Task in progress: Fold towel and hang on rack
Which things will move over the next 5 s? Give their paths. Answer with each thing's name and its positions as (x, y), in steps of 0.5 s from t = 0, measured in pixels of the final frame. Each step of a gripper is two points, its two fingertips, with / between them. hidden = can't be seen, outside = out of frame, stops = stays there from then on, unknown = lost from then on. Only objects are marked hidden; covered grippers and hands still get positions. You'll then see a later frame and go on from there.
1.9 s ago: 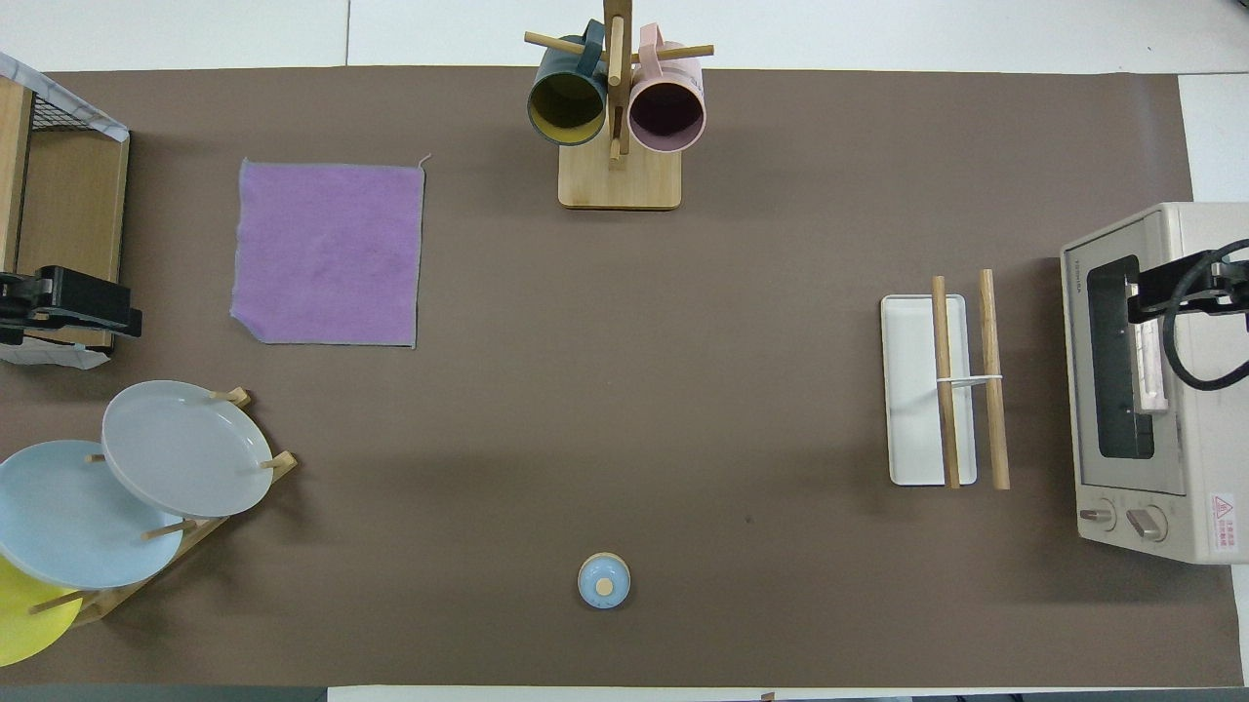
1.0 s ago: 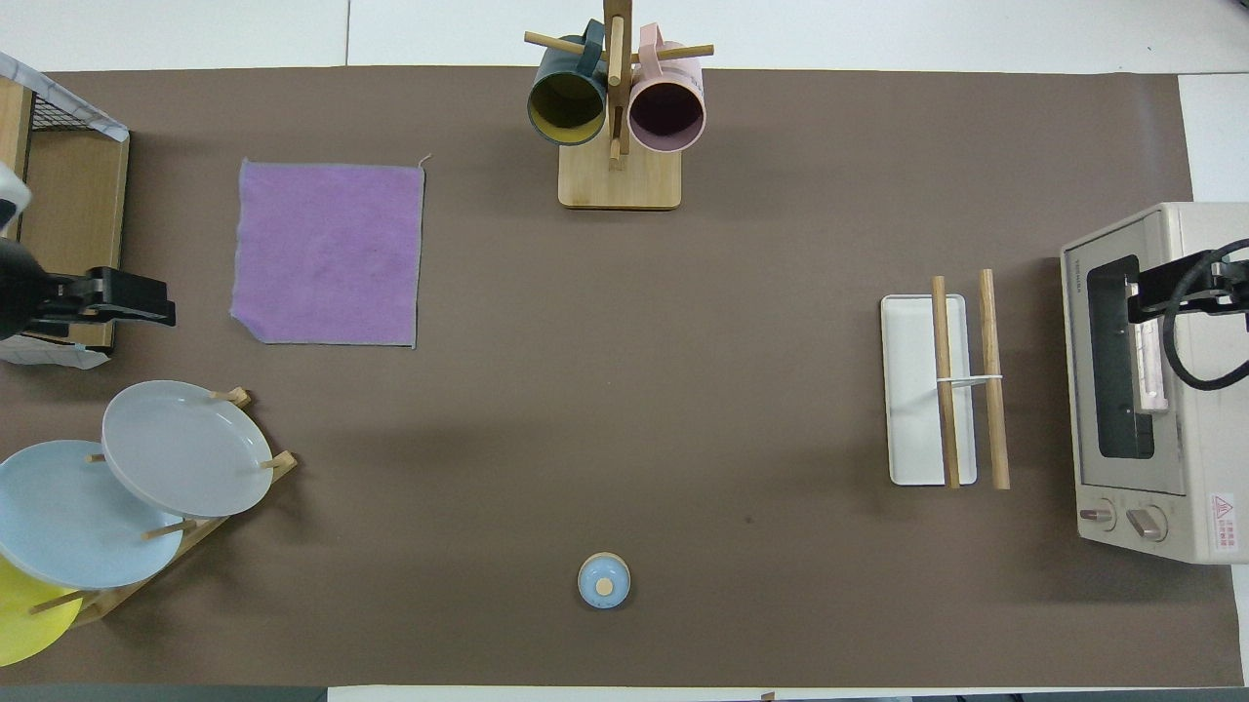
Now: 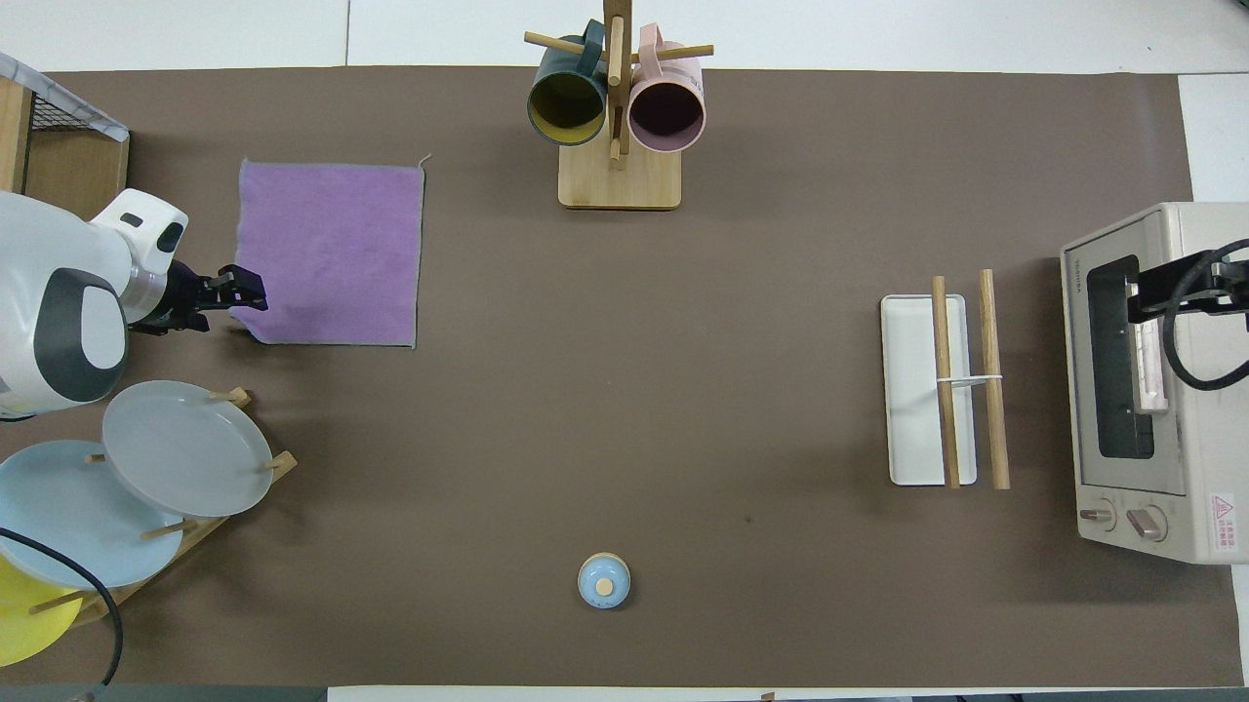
purple and grey towel: (328, 253) (328, 253) (328, 253) (328, 253) (353, 259) (390, 270) (400, 273) stops
robot's left gripper: (259, 300)/(204, 320) (258, 308)/(216, 327) (246, 317)/(235, 322) (241, 319)/(240, 320) (283, 283)/(282, 283) (430, 342)/(429, 341) (437, 340)/(410, 332) (390, 302)/(323, 299) (394, 305)/(336, 308) (395, 309)/(353, 312) (392, 308)/(359, 311)

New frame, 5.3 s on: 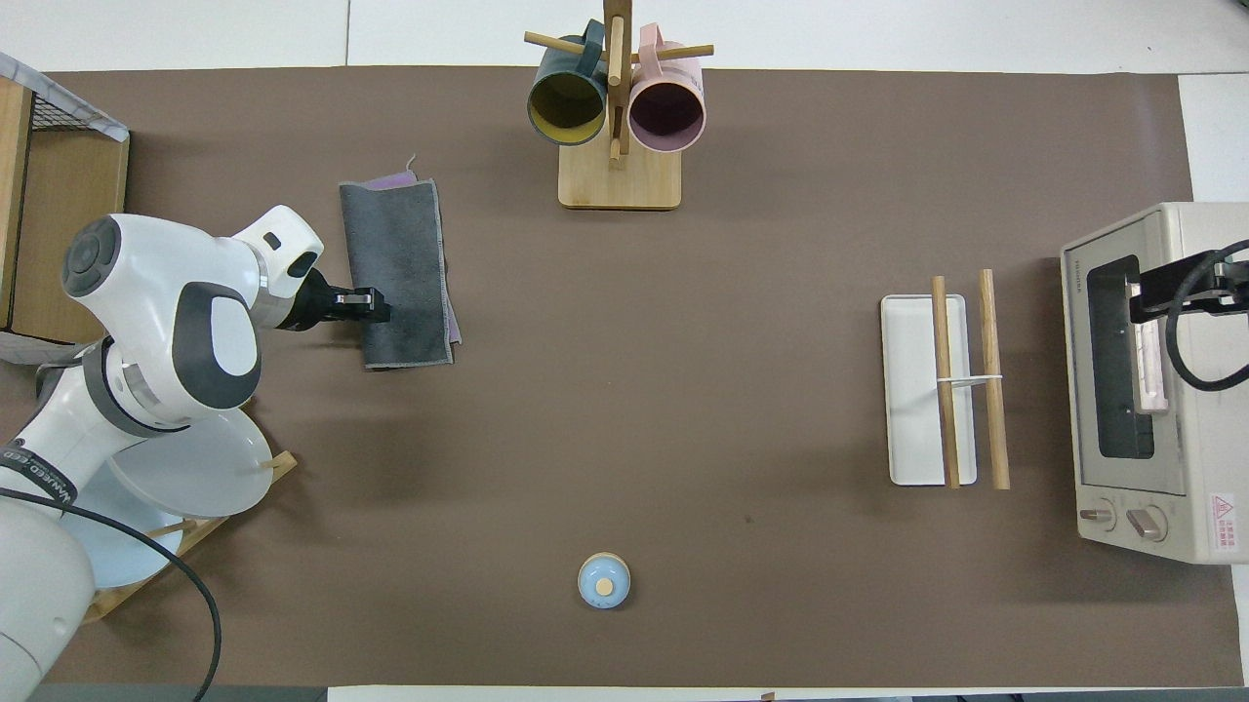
purple and grey towel: (400, 273) (400, 273) (399, 274) (462, 304) (540, 318) (605, 320) (597, 296) stops
robot's left gripper: (385, 309)/(364, 310) (374, 307)/(373, 307) (375, 280)/(374, 281) (457, 273)/(456, 275) (531, 270)/(531, 272) (579, 270)/(580, 273) (577, 259)/(578, 261) (572, 243)/(574, 245) stops
robot's right gripper: outside/(1140, 309) (1205, 311)/(1105, 290) (1072, 297)/(1018, 219) (888, 256)/(889, 144) (724, 252)/(764, 147) (643, 292)/(681, 198) (647, 328)/(671, 235) (623, 366)/(639, 270) (618, 342)/(638, 246) (606, 305)/(627, 212) (602, 269)/(607, 237)

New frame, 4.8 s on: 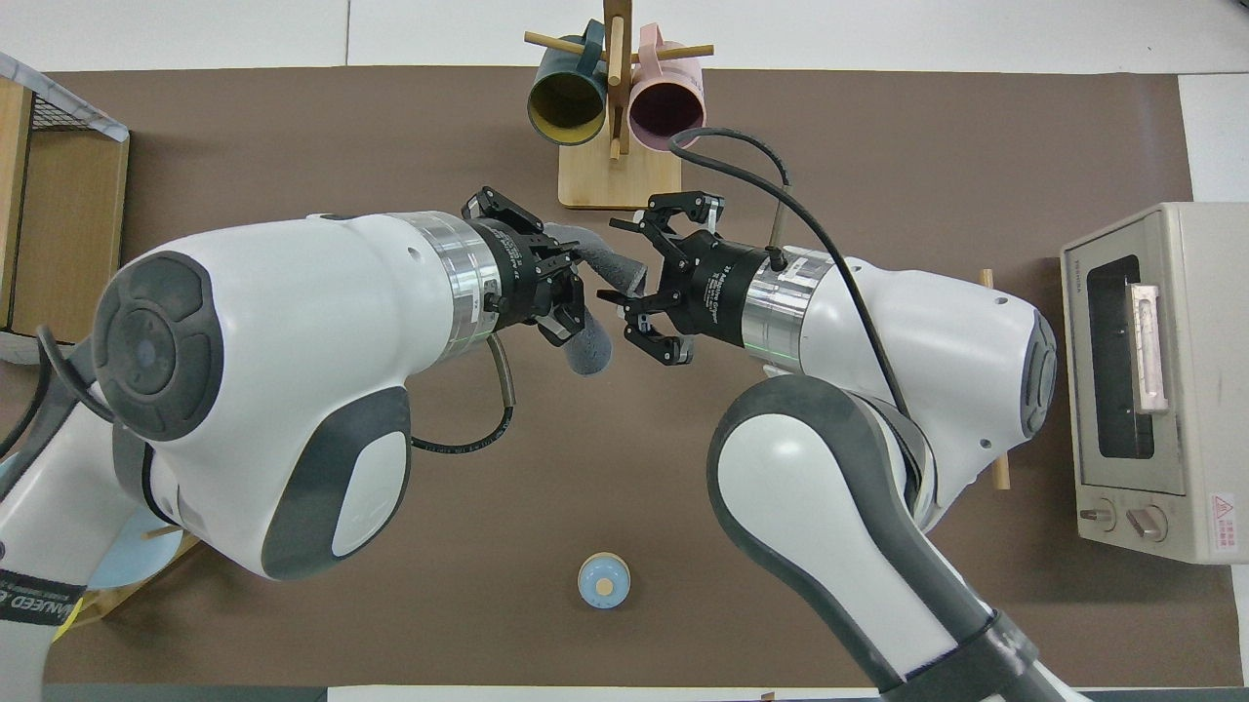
purple and grey towel: (595, 293) (595, 291) (599, 286) (676, 301) (794, 328) (897, 365) (935, 376) (955, 373) stops
robot's left gripper: (572, 249)/(573, 251) (572, 249)/(573, 251) (569, 238)/(586, 268) (536, 200)/(560, 300) (398, 188)/(376, 282) (285, 227)/(215, 283) (223, 285)/(119, 306) (206, 333)/(92, 347) stops
robot's right gripper: (605, 290)/(616, 225) (606, 249)/(606, 247) (604, 252)/(604, 250) (675, 273)/(675, 271) (828, 291)/(827, 289) (948, 335)/(946, 334) (1003, 349)/(1001, 347) (1042, 354)/(1041, 353) (1058, 366)/(1056, 365) (1081, 375)/(1042, 356) (1115, 367)/(1028, 335)

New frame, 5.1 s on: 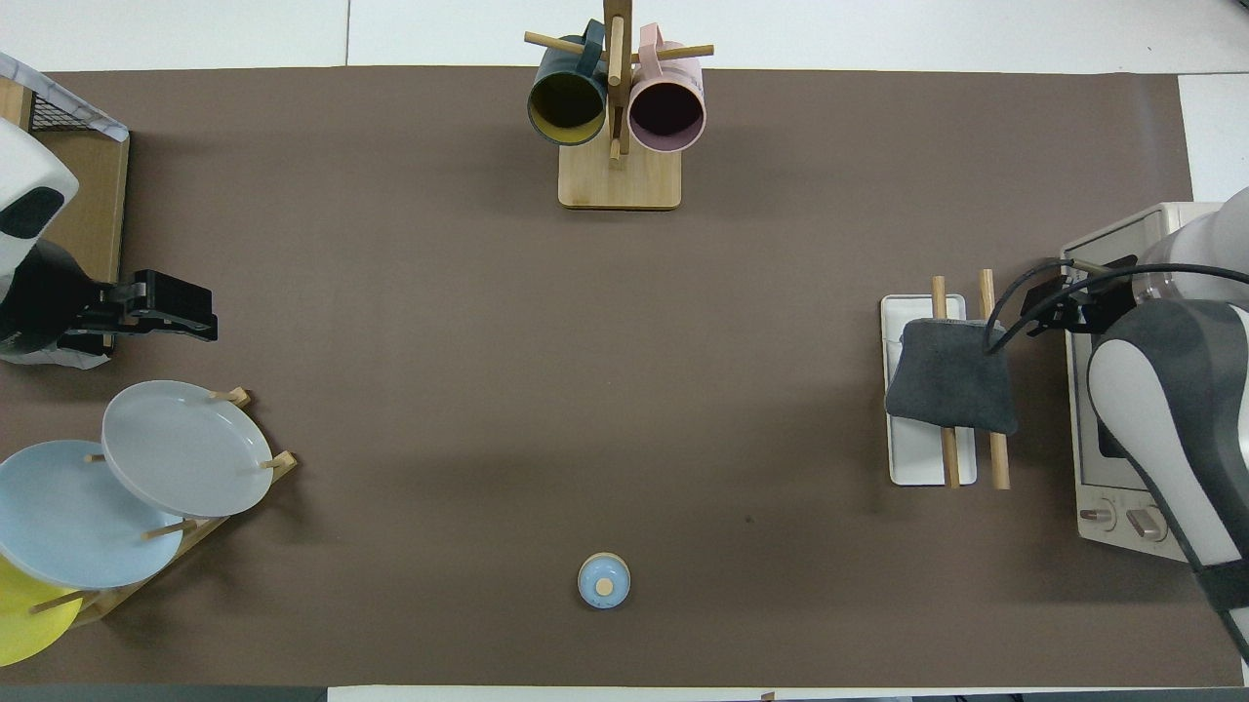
robot's left gripper: (205, 326)/(98, 341) (199, 324)/(91, 340) (188, 325)/(78, 341) (165, 330)/(49, 347) (141, 338)/(18, 355) stops
robot's right gripper: (1123, 354)/(1034, 324) (1196, 331)/(1089, 309) outside/(1149, 280) outside/(1140, 281) outside/(1141, 282) outside/(1146, 282) outside/(1139, 282) stops

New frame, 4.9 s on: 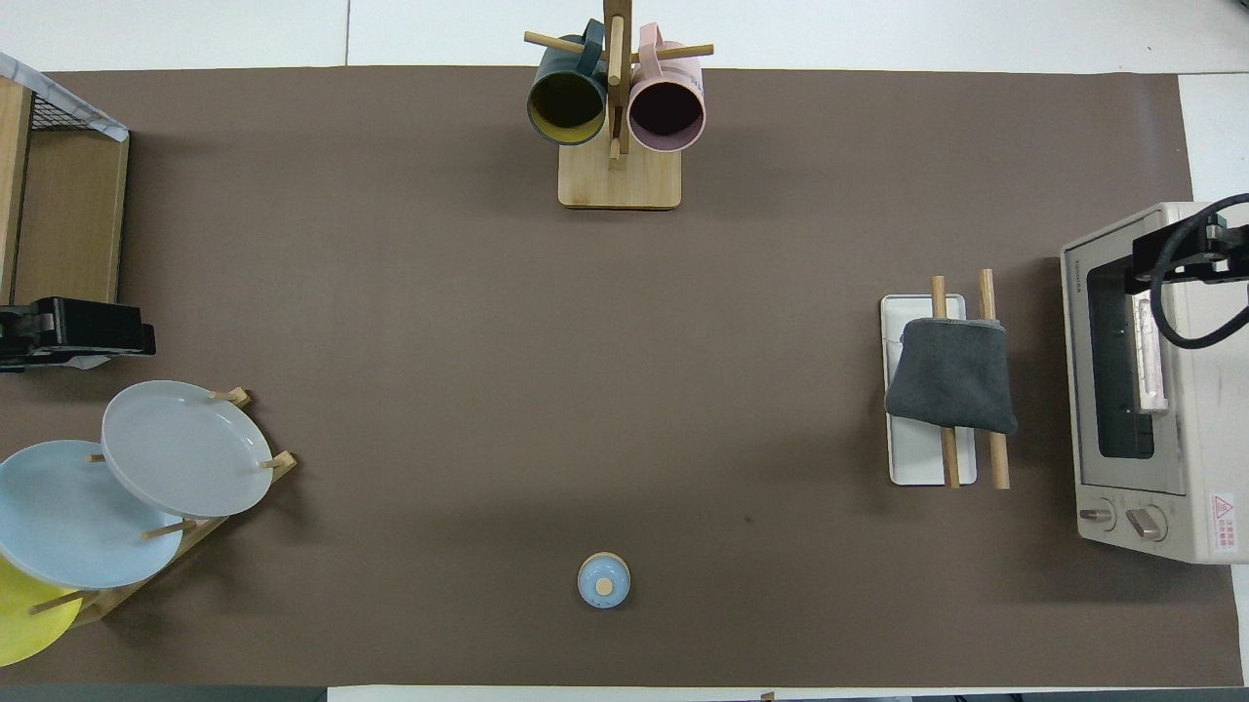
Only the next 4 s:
robot's left gripper: (141, 338)/(17, 356) (141, 338)/(17, 356) (141, 338)/(17, 356) (141, 338)/(17, 356) (141, 338)/(17, 356) (141, 338)/(18, 356) (114, 332)/outside (173, 307)/(67, 320) (161, 316)/(51, 329)
robot's right gripper: outside/(1135, 281) outside/(1135, 281) outside/(1139, 281) (1236, 291)/(1123, 278) (1233, 295)/(1121, 281) (1219, 303)/(1110, 290) stops

